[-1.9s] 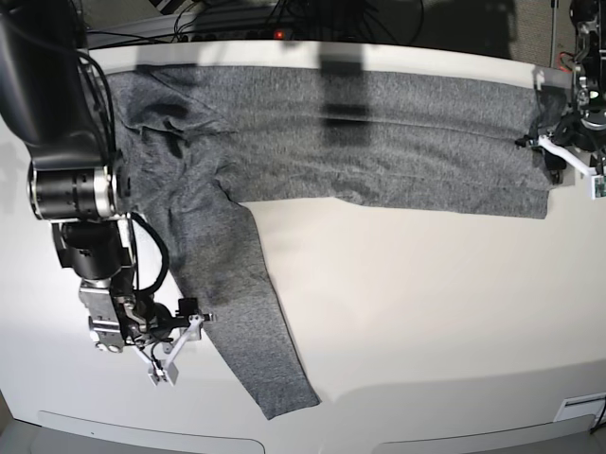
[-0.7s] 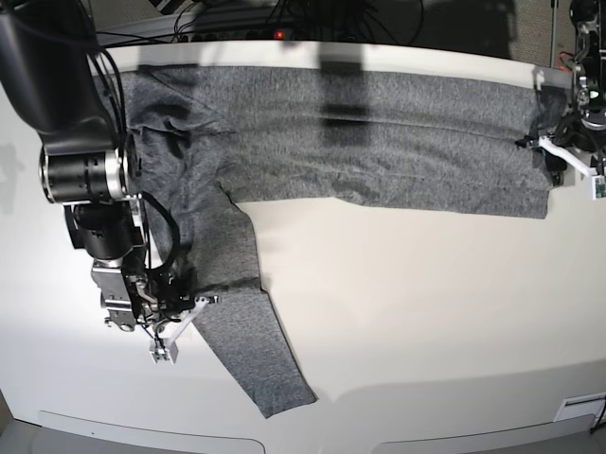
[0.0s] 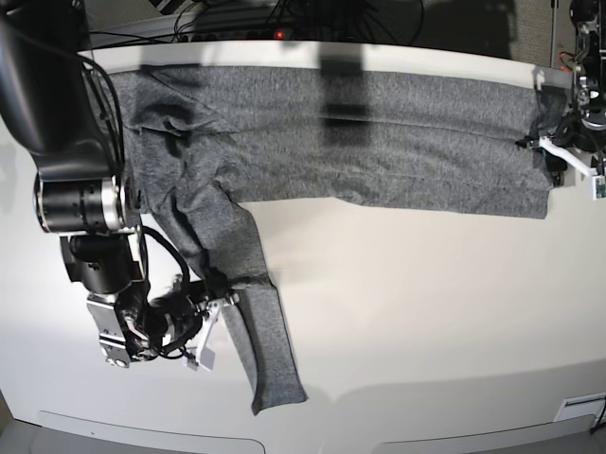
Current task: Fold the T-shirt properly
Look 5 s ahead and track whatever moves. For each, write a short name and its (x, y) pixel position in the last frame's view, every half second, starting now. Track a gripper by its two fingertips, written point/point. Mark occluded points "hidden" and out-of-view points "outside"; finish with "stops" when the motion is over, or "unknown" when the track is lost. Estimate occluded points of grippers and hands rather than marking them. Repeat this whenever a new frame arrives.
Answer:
grey long-sleeved T-shirt: (293, 169) (294, 166) (297, 164) (297, 165) (301, 161) (311, 152) (316, 147) stops
robot's left gripper: (580, 185)/(547, 185) (580, 185)/(547, 185) (579, 185)/(547, 185) (580, 185)/(547, 185) (580, 185)/(548, 185) (578, 184)/(545, 185) (564, 179)/(531, 181) (565, 182)/(532, 182) (565, 182)/(533, 183) (476, 223)/(439, 210) (316, 251)/(281, 230)
robot's right gripper: (225, 302)/(223, 302) (251, 293)/(250, 293) (283, 319)/(282, 320) (276, 332)/(275, 333) (296, 319)/(295, 320) (325, 260)/(324, 261) (413, 214)/(411, 215) (421, 162)/(420, 163) (455, 141)/(427, 173) (324, 221)/(291, 243) (153, 209)/(121, 217)

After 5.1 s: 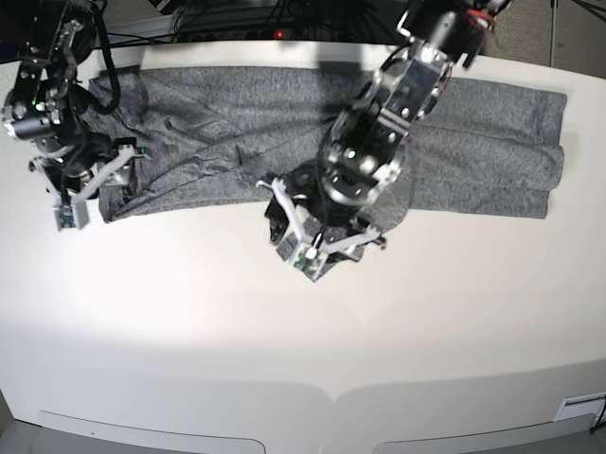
grey long-sleeved T-shirt: (316, 147) (316, 147) (317, 144) (317, 142) (317, 140) (317, 140) (317, 140) (317, 140) (317, 140) (316, 139) (337, 142)
robot's left gripper: (308, 259)/(274, 239) (300, 249)/(278, 234) (290, 247)/(289, 247) (389, 245)/(388, 244) (540, 171)/(539, 171) (563, 165)/(549, 167) (553, 171)/(529, 170) (566, 163)/(551, 161) (560, 157)/(549, 159) (512, 150)/(505, 148) (550, 159)/(546, 158)
robot's right gripper: (139, 205)/(107, 211) (124, 203)/(92, 208) (123, 206)/(92, 210) (123, 211)/(91, 215) (131, 216)/(99, 220) (136, 209)/(105, 215) (136, 206)/(105, 212) (140, 197)/(109, 206) stops

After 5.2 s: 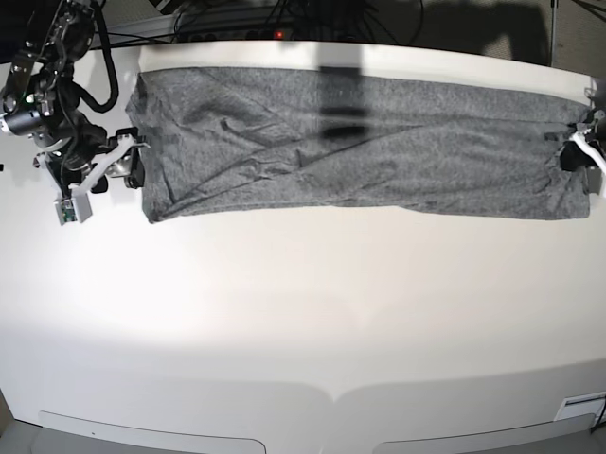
grey long-sleeved T-shirt: (352, 145) (381, 152) (386, 156) (361, 157) (348, 158) (337, 157) (337, 157) (326, 155) (322, 154) stops
robot's left gripper: (564, 158)/(560, 157) outside/(604, 146) (514, 167)/(509, 167) (415, 184)/(409, 183) (386, 179)/(381, 177) (350, 188)/(326, 171) (396, 189)/(370, 174) (373, 165)/(349, 153) (320, 215)/(295, 201) (326, 178)/(312, 168) (326, 174)/(324, 173)

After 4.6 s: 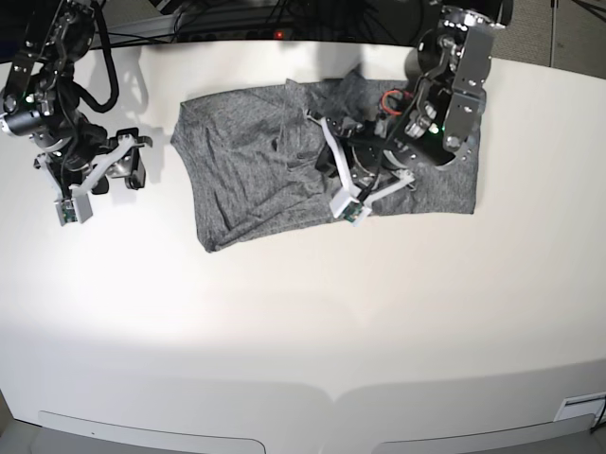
robot's left gripper: (319, 166)/(318, 165) (322, 178)/(320, 177) (298, 221)/(297, 220) (302, 253)/(276, 239) (338, 231)/(338, 231) (397, 158)/(397, 158) (415, 195)/(415, 195) (409, 142)/(409, 142) (400, 97)/(400, 97) (425, 79)/(425, 79) (351, 95)/(346, 84)
robot's right gripper: (142, 197)/(111, 206) (147, 197)/(116, 205) (148, 195)/(117, 204) (148, 192)/(118, 201) (148, 193)/(118, 201) (149, 193)/(118, 202) (153, 191)/(123, 200) stops

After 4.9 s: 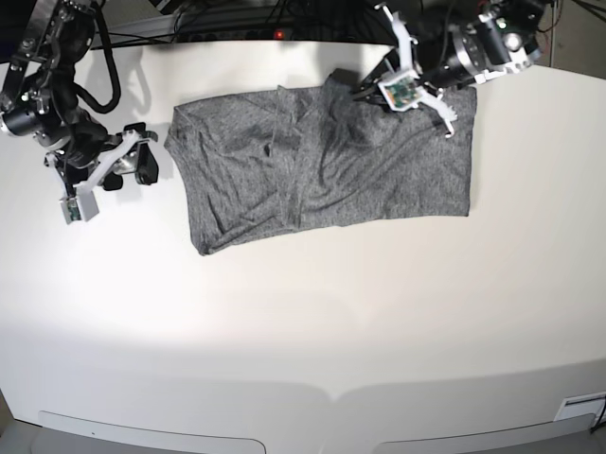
robot's left gripper: (352, 89)/(352, 89) (332, 81)/(326, 60) (331, 90)/(324, 70) (306, 87)/(305, 85) (286, 92)/(284, 89) (315, 128)/(298, 104) (478, 178)/(455, 167) (471, 175)/(448, 165) (470, 173)/(448, 163) (470, 173)/(448, 162) (471, 158)/(449, 147)
robot's right gripper: (154, 192)/(124, 202) (154, 191)/(124, 201) (159, 191)/(129, 201) (158, 190)/(129, 200) (159, 190)/(129, 200) (159, 190)/(129, 201) (156, 189)/(129, 197) (184, 170)/(162, 176) (210, 169)/(187, 176) (236, 167)/(222, 171) (207, 184)/(205, 185)

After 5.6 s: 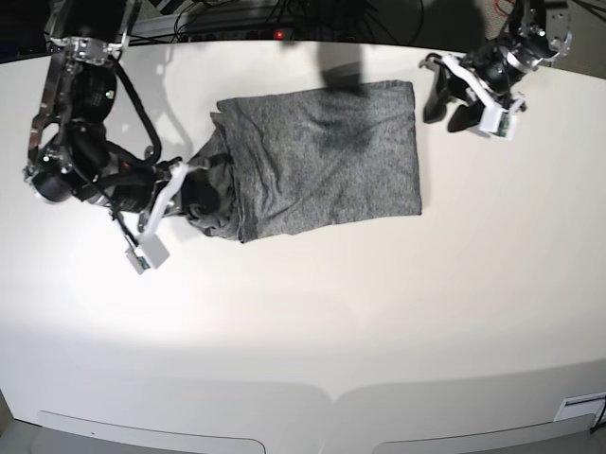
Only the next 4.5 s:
grey long-sleeved T-shirt: (312, 160) (341, 154) (356, 159) (353, 160) stops
robot's left gripper: (432, 125)/(413, 113) (386, 118)/(368, 104) (388, 124)/(369, 110) (408, 131)/(390, 117) (481, 164)/(460, 155) (395, 175)/(374, 157) (354, 180)/(333, 160) (363, 184)/(342, 167) (350, 174)/(332, 158) (351, 175)/(342, 167)
robot's right gripper: (213, 221)/(212, 222) (355, 192)/(353, 194) (422, 154)/(420, 156) (468, 120)/(444, 150) (456, 166)/(431, 199) (267, 231)/(237, 250) (190, 212)/(160, 224) stops

